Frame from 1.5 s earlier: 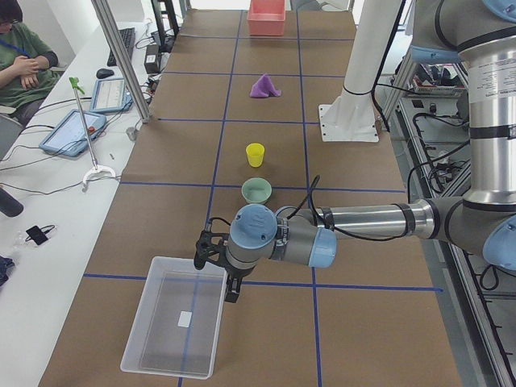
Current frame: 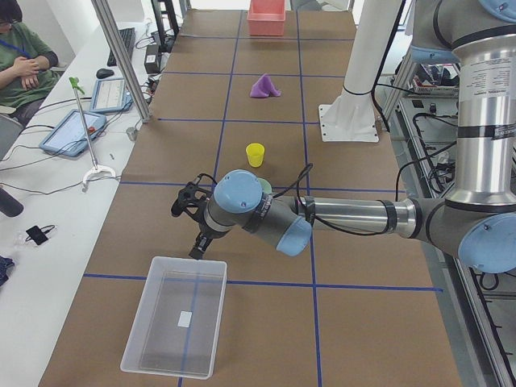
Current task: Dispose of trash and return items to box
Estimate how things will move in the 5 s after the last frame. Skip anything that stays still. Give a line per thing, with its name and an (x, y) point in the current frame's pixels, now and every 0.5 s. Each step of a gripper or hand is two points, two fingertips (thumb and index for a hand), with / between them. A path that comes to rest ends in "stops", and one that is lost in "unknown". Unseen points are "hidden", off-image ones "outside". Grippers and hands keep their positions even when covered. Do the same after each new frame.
pale green bowl: (256, 191) hidden hidden (256, 191) hidden hidden hidden (204, 225) (192, 258) (179, 292) (181, 298)
robot's left gripper: (196, 249)/(213, 223) (211, 233)/(225, 210) (228, 223)/(236, 203) (242, 213)/(249, 195) (250, 202)/(252, 197) (248, 196)/(248, 196) (222, 207)/(222, 206) (192, 244)/(192, 243) (160, 301)/(160, 300) (165, 313)/(166, 313) (173, 309)/(173, 309)

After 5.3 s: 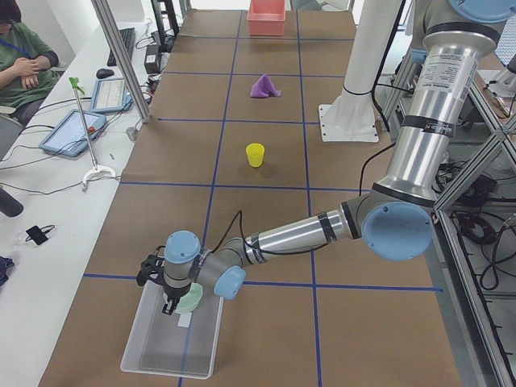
yellow cup: (255, 155) (255, 155) (255, 155) (255, 155) (254, 154) (254, 152) (251, 154) (234, 174) (217, 193) (199, 225) (178, 278)
robot's left gripper: (174, 307)/(175, 305) (165, 302)/(177, 279) (172, 246)/(182, 221) (214, 186)/(220, 164) (241, 167)/(245, 149) (251, 162)/(253, 148) (252, 157)/(252, 156) (244, 151)/(245, 150) (220, 178)/(220, 178) (186, 236)/(187, 235) (155, 305)/(156, 304)
robot's right gripper: outside outside (259, 0)/outside (259, 1)/outside (259, 1)/outside (259, 1)/outside (259, 1)/outside (259, 1)/outside (256, 3)/outside (250, 16)/(250, 10) (246, 39)/(248, 33)

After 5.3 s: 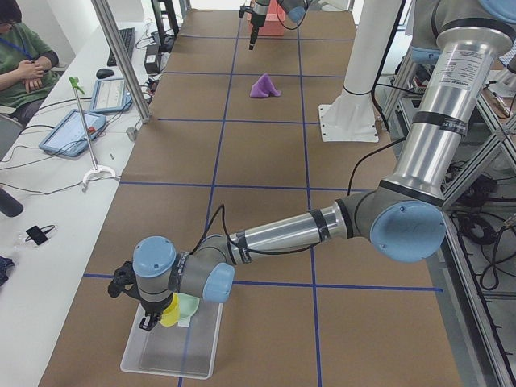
purple cloth: (264, 87) (264, 87) (264, 87) (264, 87) (264, 87) (264, 87) (264, 80) (255, 50) (251, 28) (254, 19) (258, 9)
robot's left gripper: (158, 318)/(158, 317) (165, 311)/(165, 310) (166, 303)/(168, 299) (161, 288)/(174, 264) (163, 272)/(177, 245) (167, 269)/(181, 242) (169, 269)/(183, 243) (183, 262)/(194, 234) (228, 262)/(231, 233) (246, 270)/(253, 241) (244, 279)/(250, 250)
robot's right gripper: (248, 49)/(250, 42) (252, 58)/(253, 50) (254, 62)/(255, 54) (253, 65)/(254, 57) (260, 78)/(261, 69) (266, 81)/(266, 76) (267, 73)/(267, 73) (254, 37)/(254, 36) (249, 10)/(249, 10) outside outside

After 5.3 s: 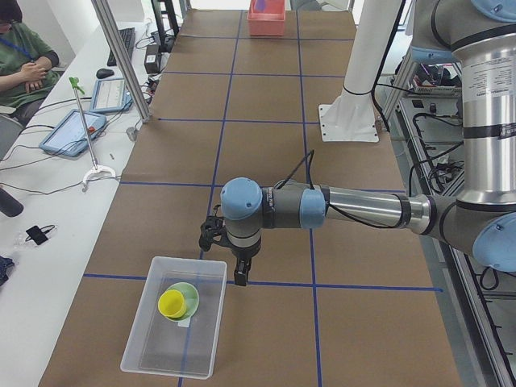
purple cloth: (260, 3) (268, 13) stops
human hand on the left: (36, 64)/(46, 70) (36, 62)/(46, 69) (35, 62)/(46, 69) (34, 63)/(45, 69) (36, 60)/(45, 65) (40, 52)/(45, 55) (41, 44)/(46, 47) (40, 36)/(47, 40) (39, 35)/(47, 39) (37, 37)/(46, 40) (35, 39)/(44, 42)
human hand on the right: (25, 83)/(28, 93) (25, 83)/(28, 93) (25, 83)/(29, 92) (26, 83)/(29, 92) (24, 70)/(26, 75) (20, 34)/(18, 31) (20, 25)/(18, 18) (23, 26)/(20, 18) (24, 27)/(21, 20) (25, 29)/(21, 23) (26, 31)/(22, 26)
robot's right gripper: outside outside (252, 2)/outside (262, 5)/outside (266, 10)/(263, 3) (264, 7)/outside stops

